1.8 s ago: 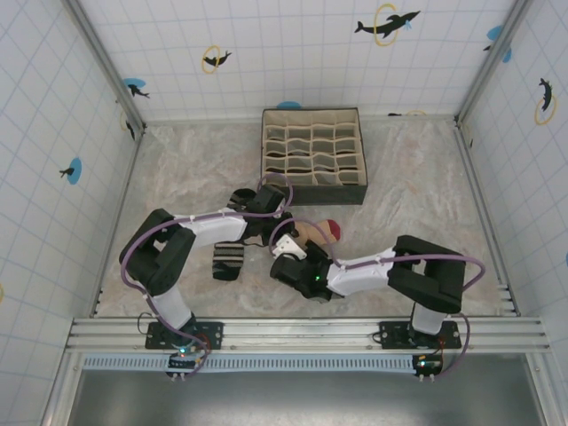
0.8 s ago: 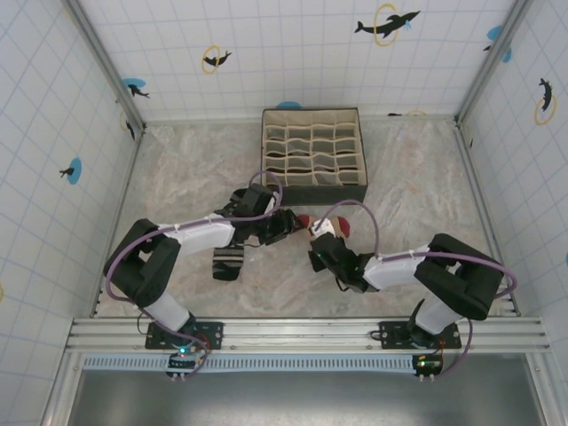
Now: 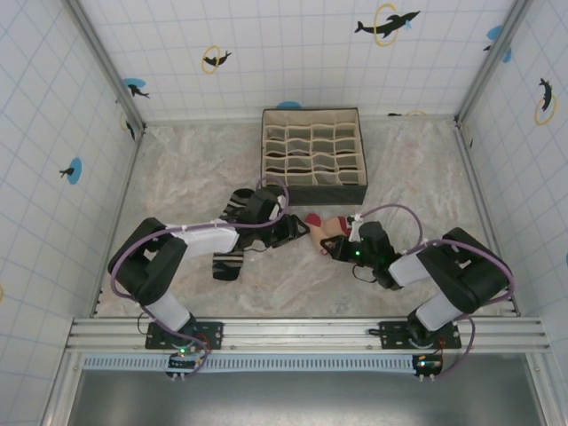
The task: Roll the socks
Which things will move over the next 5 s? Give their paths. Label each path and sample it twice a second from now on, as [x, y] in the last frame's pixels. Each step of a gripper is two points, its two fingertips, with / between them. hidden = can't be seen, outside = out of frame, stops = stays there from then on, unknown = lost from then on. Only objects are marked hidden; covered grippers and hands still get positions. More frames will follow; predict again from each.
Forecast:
beige sock with red toe: [328, 231] [330, 231] [332, 231] [330, 230] [319, 229] [313, 231] [316, 232] [319, 232] [321, 232] stops
robot's left gripper: [294, 237]/[308, 230] [301, 239]/[315, 234] [310, 236]/[322, 232] [320, 231]/[320, 230] [301, 230]/[302, 229] [293, 237]/[295, 236] [292, 238]/[293, 237] [288, 241]/[302, 234] [293, 237]/[307, 231] [303, 242]/[314, 237] [313, 236]/[314, 235]
robot's right gripper: [322, 243]/[325, 243] [327, 244]/[329, 246] [328, 244]/[330, 245] [326, 242]/[333, 247] [311, 244]/[331, 238] [297, 257]/[313, 243] [296, 247]/[301, 243] [310, 244]/[312, 243] [320, 243]/[321, 243] stops

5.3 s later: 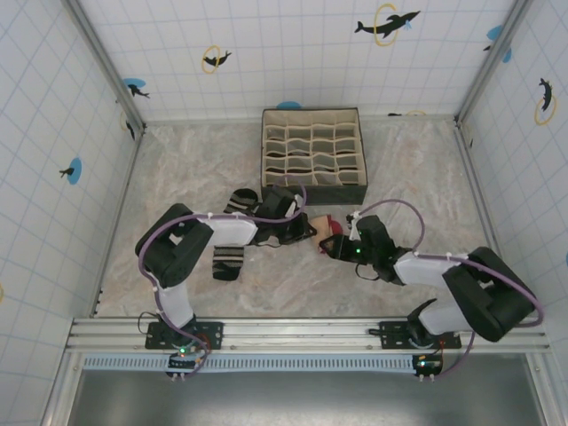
beige sock with red toe: [326, 232] [318, 233] [311, 236] [314, 235] [318, 234] [324, 236] [325, 236] [327, 236] [329, 236] [334, 238] [334, 238]
robot's left gripper: [314, 233]/[315, 233] [305, 235]/[306, 234] [298, 240]/[299, 239] [293, 242]/[301, 238] [293, 236]/[309, 229] [300, 239]/[314, 233] [306, 240]/[319, 235] [313, 236]/[325, 231] [323, 232]/[326, 231] [328, 233]/[332, 233] [328, 234]/[331, 233]
robot's right gripper: [321, 243]/[332, 246] [307, 257]/[328, 246] [298, 252]/[312, 240] [306, 245]/[310, 243] [315, 243]/[318, 242] [326, 242]/[328, 243] [329, 242]/[331, 243] [331, 241]/[332, 243] [332, 240]/[338, 246] [334, 232]/[351, 239] [330, 236]/[339, 240]

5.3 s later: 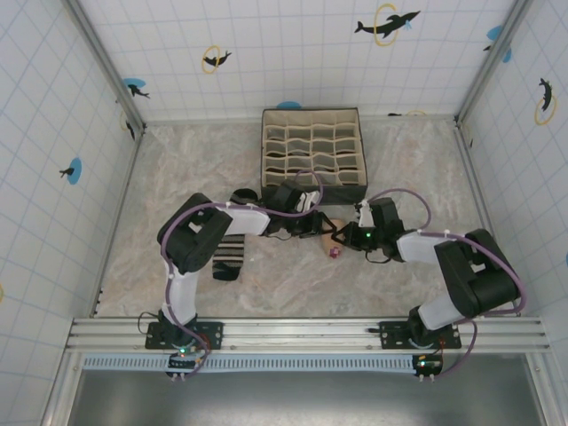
beige sock with red toe: [334, 238] [344, 230] [351, 205] [352, 179] [352, 186] hidden hidden hidden hidden hidden [319, 247]
robot's left gripper: [324, 233]/[335, 231] [303, 212]/[318, 209] [259, 182]/[275, 178] [261, 188]/[271, 186] [256, 184]/[272, 180] [265, 192]/[278, 186] [277, 212]/[289, 207] [277, 222]/[289, 216] [284, 236]/[296, 230] [303, 246]/[315, 241] [306, 245]/[314, 242]
robot's right gripper: [333, 237]/[336, 238] [344, 227]/[348, 228] [352, 210]/[357, 209] [356, 182]/[360, 181] [353, 190]/[358, 189] [359, 207]/[364, 205] [349, 230]/[353, 228] [333, 250]/[337, 248] [327, 252]/[330, 250] [317, 249]/[321, 248] [317, 249]/[320, 248]

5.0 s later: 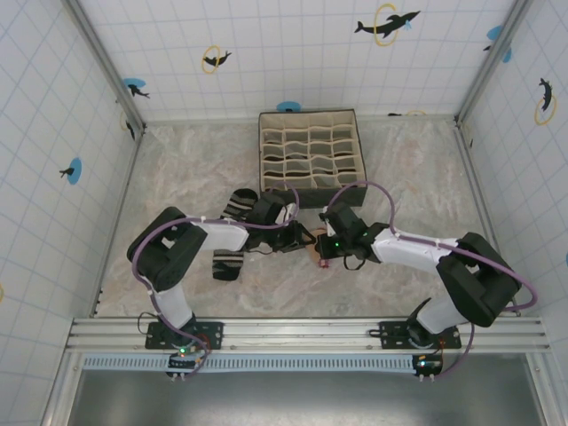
beige sock with red toe: [319, 247] [320, 246] [321, 245] [322, 244] [323, 243] [332, 230] [341, 203] [333, 182] [325, 161] [320, 157] [319, 162]
robot's left gripper: [306, 245]/[314, 242] [311, 242]/[313, 241] [312, 241]/[315, 240] [312, 241]/[315, 240] [313, 240]/[315, 240] [304, 240]/[317, 236] [279, 198]/[294, 194] [256, 186]/[271, 180] [261, 187]/[271, 184] [264, 186]/[268, 185] [264, 184]/[264, 184]
robot's right gripper: [317, 249]/[320, 248] [317, 248]/[324, 248] [322, 246]/[340, 248] [317, 247]/[337, 251] [319, 252]/[326, 253] [330, 246]/[333, 246] [349, 211]/[353, 210] [347, 174]/[351, 173] [333, 164]/[337, 162] [324, 164]/[328, 162] [327, 174]/[331, 171]

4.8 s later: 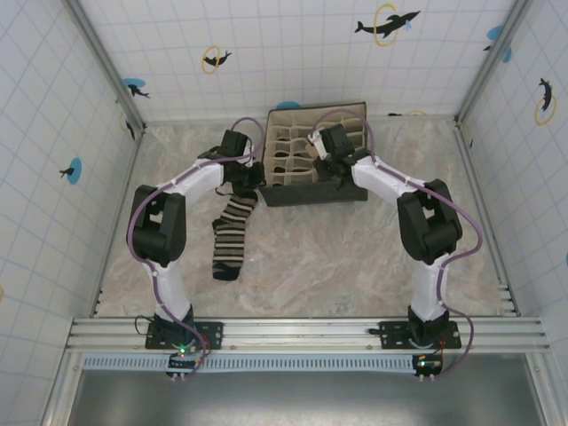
beige sock with red toe: [318, 156] [322, 169] [325, 178] [328, 189] [327, 186] [325, 183] [324, 181] [323, 177] [321, 169] [325, 167] [328, 166]
fabric organizer box with compartments: [315, 154] [316, 163] [318, 168] [323, 175] [321, 174] [319, 171] [319, 168] [318, 166] [314, 162] [314, 158] [313, 156]
robot's right gripper: [323, 162]/[327, 159] [328, 171]/[331, 169] [331, 185]/[334, 183] [337, 197]/[340, 194] [339, 201]/[342, 198] [337, 190]/[341, 187] [331, 196]/[341, 189] [332, 195]/[348, 185] [322, 189]/[341, 178] [311, 155]/[334, 143] [314, 165]/[332, 156]

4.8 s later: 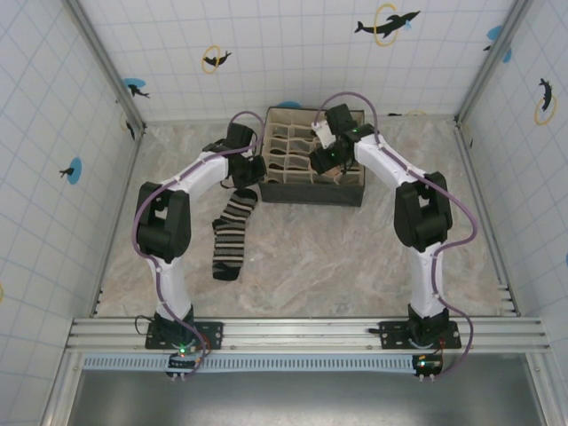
beige sock with red toe: [328, 166] [327, 165] [326, 170] [327, 169] [329, 157] [329, 150] stops
fabric organizer box with compartments: [313, 156] [313, 157] [314, 160] [316, 157] [317, 146] [318, 140] stops
black striped sock: [233, 233] [233, 233] [233, 233] [233, 233] [233, 233] [233, 233] [233, 233] [233, 233] [241, 226] [251, 217] [251, 217]
robot's left gripper: [262, 179]/[263, 178] [262, 178]/[263, 178] [263, 179]/[263, 179] [263, 179]/[263, 179] [268, 173]/[269, 173] [265, 161]/[279, 154] [243, 172]/[266, 163] [221, 222]/[239, 213] [232, 236]/[246, 227] [245, 221]/[259, 211] [236, 239]/[253, 225]
robot's right gripper: [313, 165]/[333, 154] [319, 166]/[329, 160] [323, 180]/[324, 179] [323, 178]/[329, 175] [318, 154]/[343, 144] [320, 163]/[351, 156] [310, 196]/[339, 192] [292, 219]/[321, 211] [291, 223]/[319, 215] [286, 245]/[311, 229] [279, 267]/[299, 241]

